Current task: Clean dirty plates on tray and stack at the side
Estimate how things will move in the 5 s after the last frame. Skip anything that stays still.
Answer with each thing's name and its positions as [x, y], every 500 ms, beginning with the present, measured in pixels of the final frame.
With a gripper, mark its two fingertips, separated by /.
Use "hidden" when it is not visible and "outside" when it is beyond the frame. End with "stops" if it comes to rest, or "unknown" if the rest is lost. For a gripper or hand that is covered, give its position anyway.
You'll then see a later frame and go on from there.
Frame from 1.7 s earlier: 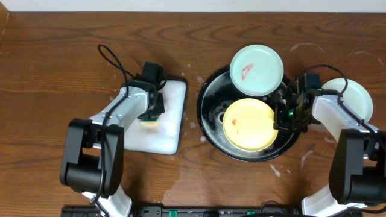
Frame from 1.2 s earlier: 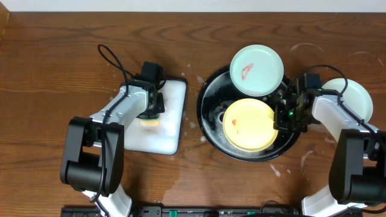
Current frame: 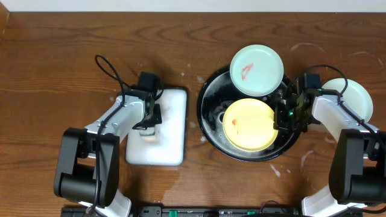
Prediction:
yellow plate: [250, 125] [250, 125] [250, 125] [243, 122] [237, 121] [235, 121] [235, 121] [235, 120] [235, 119] [236, 122] [236, 122]
green and yellow sponge: [148, 132] [179, 121] [211, 111] [233, 126] [225, 129] [230, 122] [229, 127] [224, 117] [229, 113] [234, 129] [241, 134]
round black tray: [250, 112] [250, 112] [250, 112] [246, 109] stops
robot's left gripper: [146, 119]/[147, 119] [163, 102]/[165, 102] [220, 97]/[222, 97] [242, 120]/[243, 120] [221, 121]/[223, 121] [234, 113]/[236, 113] [231, 119]/[233, 119] [218, 105]/[220, 106] [232, 101]/[234, 101] [239, 122]/[241, 123] [246, 127]/[248, 127]
robot's right gripper: [275, 128]/[275, 128] [275, 128]/[275, 128] [275, 127]/[275, 127] [266, 121]/[266, 121] [260, 121]/[260, 121] stops

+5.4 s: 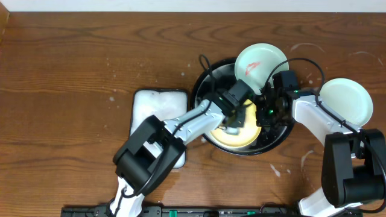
yellow plate: [235, 121] [230, 118] [234, 118] [233, 118] [233, 118] [234, 118] [234, 118] [234, 118] [236, 118] [240, 113] [244, 107]
green and yellow sponge: [230, 128] [218, 116] [233, 119] [222, 117] [217, 118] [222, 123] [220, 128] [200, 119] [165, 121] [150, 128] [152, 131]
robot's left gripper: [230, 117]/[232, 118] [212, 106]/[214, 107] [237, 112]/[239, 112] [234, 119]/[237, 119] [216, 107]/[218, 107] [238, 108]/[241, 109] [222, 122]/[225, 122] [209, 103]/[212, 103] [163, 107]/[166, 107] [143, 118]/[157, 115] [139, 118]/[161, 113]
robot's right gripper: [259, 121]/[259, 121] [256, 121]/[256, 121] [258, 120]/[258, 120] [259, 120]/[259, 120] [258, 120]/[258, 120] [258, 120]/[258, 120] [258, 120]/[258, 120] [258, 120]/[258, 120] [260, 117]/[260, 117] [265, 102]/[265, 102] [270, 97]/[270, 97]

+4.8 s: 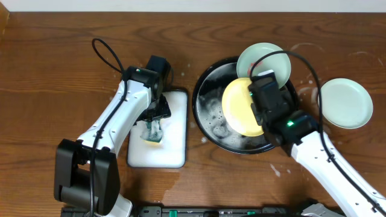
yellow plate: [245, 107] [242, 106] [244, 105] [245, 106] [245, 106] [246, 107] [246, 107] [247, 107] [247, 107] [247, 107] [250, 99]
robot's right gripper: [272, 98]/[272, 98] [260, 99]/[260, 99] [257, 99]/[257, 99] [258, 99]/[258, 99] [258, 99]/[258, 99] [258, 99]/[258, 99] [258, 100]/[258, 100] [258, 100]/[258, 100] [258, 100]/[258, 100] [258, 100]/[258, 100] [262, 98]/[262, 98]

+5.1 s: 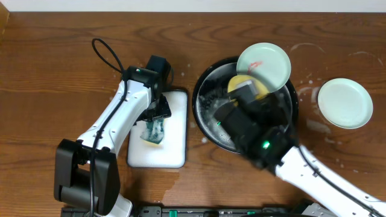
yellow plate: [251, 96] [304, 92] [337, 100] [345, 103] stops
pale green plate: [264, 68] [264, 68] [264, 68] [264, 68] [264, 68] [260, 71] [258, 85] [256, 101] [254, 117] [249, 116] [245, 112]
robot's right gripper: [270, 96]/[270, 96] [321, 98]/[321, 98] [367, 119]/[367, 119] [323, 76]/[338, 87] [265, 82]/[283, 84] [274, 89]/[277, 90] [280, 101]/[280, 101] [261, 115]/[275, 121] [264, 100]/[274, 98] [272, 107]/[272, 107] [269, 108]/[269, 108]

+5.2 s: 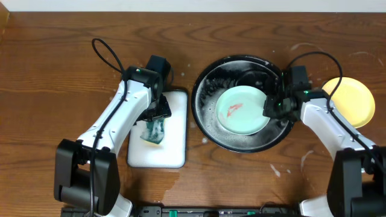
pale green plate: [243, 110] [241, 112] [242, 112] [241, 112] [241, 112] [241, 112] [240, 112] [238, 113] [235, 114] stops
green and yellow sponge: [153, 131] [153, 131] [153, 131] [153, 133] [153, 134] [155, 133] [179, 129] [225, 122] [223, 119] [220, 116] [230, 120]
robot's left gripper: [139, 118]/[162, 113] [138, 119]/[166, 112] [144, 117]/[166, 114] [155, 117]/[156, 117] [156, 116]/[158, 116] [156, 119]/[158, 119] [193, 88]/[195, 88] [236, 111]/[238, 111] [224, 111]/[226, 111] [221, 101]/[223, 102] [241, 110]/[242, 111]
robot's right gripper: [269, 111]/[269, 111] [265, 116]/[267, 116] [265, 112]/[265, 112] [265, 112]/[265, 112] [265, 112]/[265, 112] [265, 112]/[265, 112] [264, 112]/[264, 112] [261, 113]/[261, 113] [257, 115]/[257, 115] stops

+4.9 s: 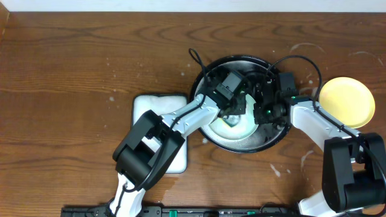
pale green plate: [233, 115] [232, 119] [230, 118] [233, 121] [232, 123] [229, 118] [231, 114] stops
green and yellow sponge: [231, 119] [227, 125] [217, 118] [229, 128] [233, 137] [216, 121] [223, 114] [232, 119] [220, 115] [197, 116] [171, 119]
robot's left gripper: [238, 107]/[240, 107] [229, 110]/[230, 110] [220, 104]/[222, 104] [236, 120]/[238, 120] [236, 126]/[238, 126] [208, 105]/[209, 105] [227, 100]/[229, 100] [241, 108]/[243, 108] [225, 103]/[226, 103] [208, 100]/[209, 100] [172, 100]/[174, 100]

